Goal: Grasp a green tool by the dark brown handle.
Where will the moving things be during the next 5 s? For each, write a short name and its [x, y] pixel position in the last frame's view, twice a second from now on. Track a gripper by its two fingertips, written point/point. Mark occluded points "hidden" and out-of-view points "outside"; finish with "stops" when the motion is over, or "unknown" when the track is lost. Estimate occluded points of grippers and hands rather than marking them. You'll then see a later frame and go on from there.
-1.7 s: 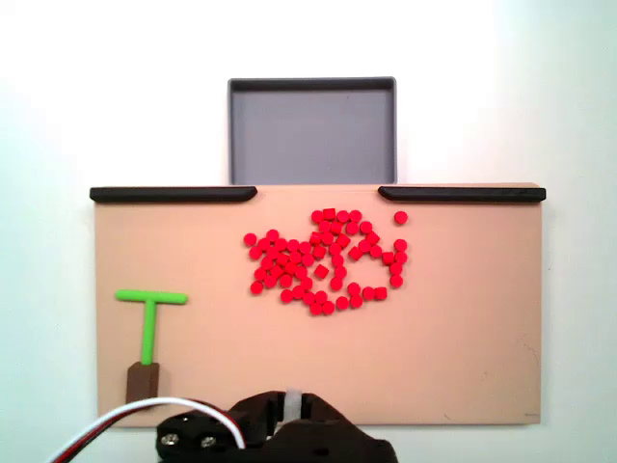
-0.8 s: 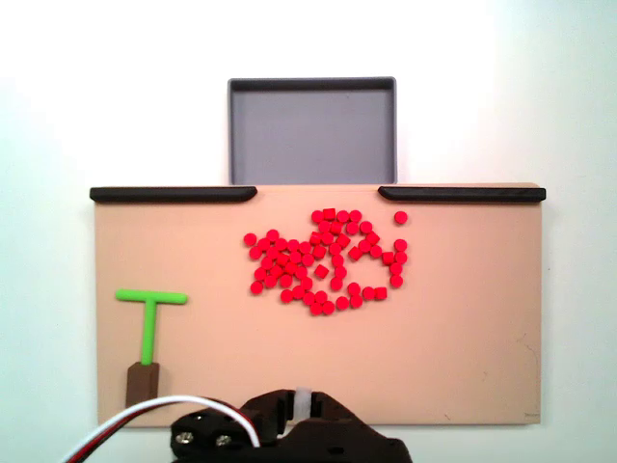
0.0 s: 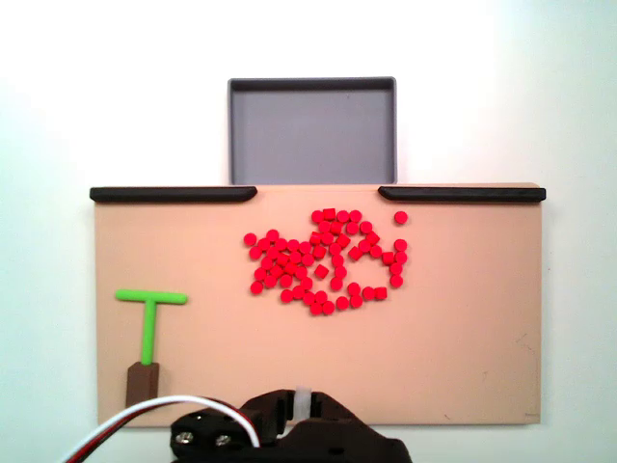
black robot gripper: [299, 390]/[308, 390] [293, 390]/[301, 390] [266, 392]/[274, 393] [195, 397]/[204, 398] [155, 406]/[164, 407] [139, 422]/[147, 423] [136, 428]/[144, 429] [127, 409]/[136, 410] [134, 395]/[143, 395] [121, 391]/[147, 394] [103, 391]/[149, 395]

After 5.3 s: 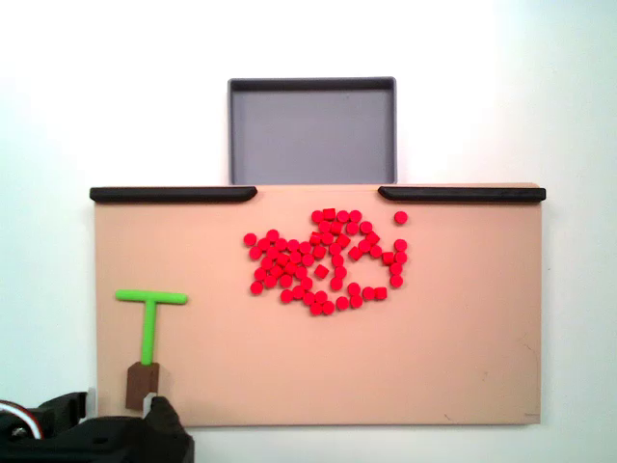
green T-shaped tool with brown handle: [148, 348] [148, 348] [148, 348] [148, 348] [148, 348] [149, 348] [144, 349] [173, 355] [258, 357] [334, 355] [332, 356]
black robot gripper: [93, 391]/[150, 395] [104, 388]/[155, 392] [116, 385]/[159, 389] [120, 383]/[157, 387] [125, 384]/[156, 387] [128, 384]/[158, 387] [124, 385]/[153, 388] [156, 398]/[189, 397] [243, 401]/[279, 401] [317, 397]/[354, 398] [312, 397]/[349, 400]

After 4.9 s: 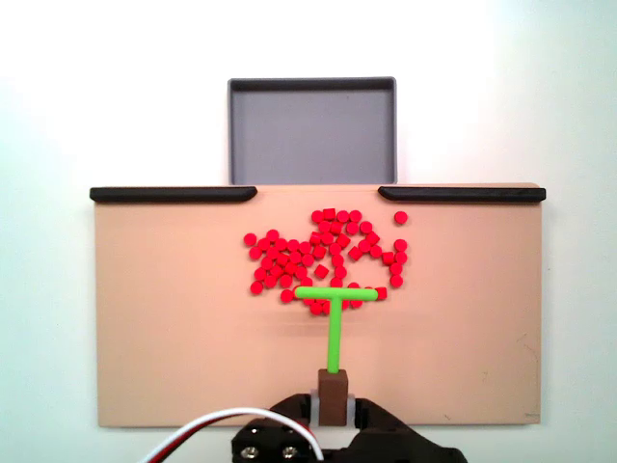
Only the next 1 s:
green T-shaped tool with brown handle: [335, 355] [321, 362] [307, 368]
black robot gripper: [314, 395]/[352, 398] [302, 403]/[340, 404] [291, 410]/[327, 410]

